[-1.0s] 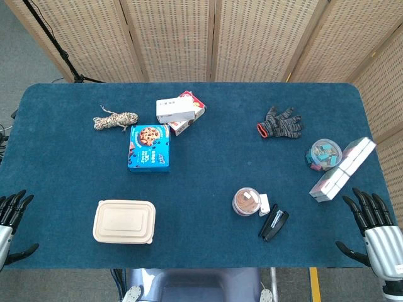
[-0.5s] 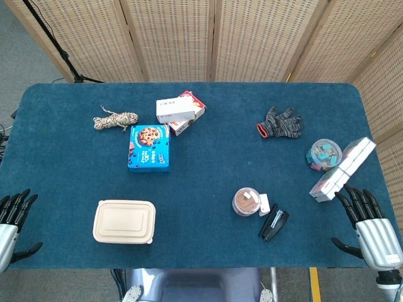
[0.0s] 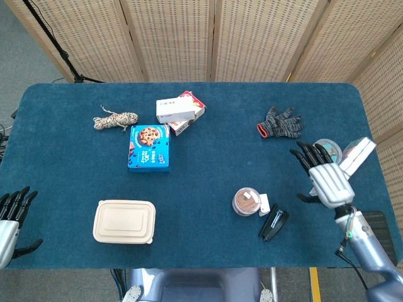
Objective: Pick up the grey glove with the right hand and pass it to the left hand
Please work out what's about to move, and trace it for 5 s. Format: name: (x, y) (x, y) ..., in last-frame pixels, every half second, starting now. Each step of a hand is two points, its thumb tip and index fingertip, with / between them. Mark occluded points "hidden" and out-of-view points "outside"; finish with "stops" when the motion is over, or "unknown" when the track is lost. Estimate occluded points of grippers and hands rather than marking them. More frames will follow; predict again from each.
grey knit glove with orange cuff: (281, 125) (281, 125) (281, 125) (280, 125) (272, 136) (262, 150) (259, 152) (259, 152) (259, 152) (261, 154) (256, 159)
left hand: (43, 240)/(37, 192) (42, 235)/(35, 187) (42, 232)/(35, 184) (43, 232)/(36, 184) (43, 233)/(37, 185) (44, 233)/(38, 185) (43, 233)/(37, 185) (44, 232)/(38, 184) (45, 232)/(38, 184) (45, 232)/(39, 184) (54, 228)/(52, 180)
right hand: (297, 195)/(290, 150) (277, 150)/(271, 125) (273, 142)/(269, 122) (270, 147)/(268, 129) (263, 161)/(256, 147) (246, 185)/(232, 161) (247, 173)/(229, 143) (244, 165)/(234, 145) (247, 163)/(242, 144) (251, 163)/(249, 145) (251, 165)/(246, 152)

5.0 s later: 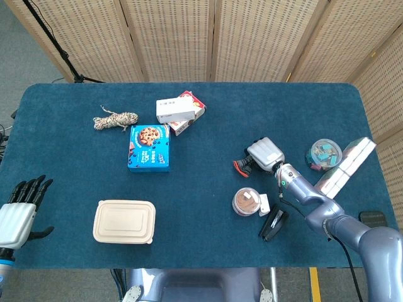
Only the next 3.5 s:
grey knit glove with orange cuff: (256, 159) (239, 169) (214, 177) (202, 180) (199, 182) stops
left hand: (54, 228)/(52, 180) (82, 216)/(99, 172) (120, 213)/(147, 177) (137, 217)/(168, 184) (145, 218)/(177, 185) (149, 218)/(181, 186) (148, 217)/(180, 185) (153, 218)/(183, 187)
right hand: (251, 165)/(246, 152) (240, 172)/(234, 157) (217, 180)/(211, 165) (207, 183)/(199, 168) (203, 186)/(195, 170) stops

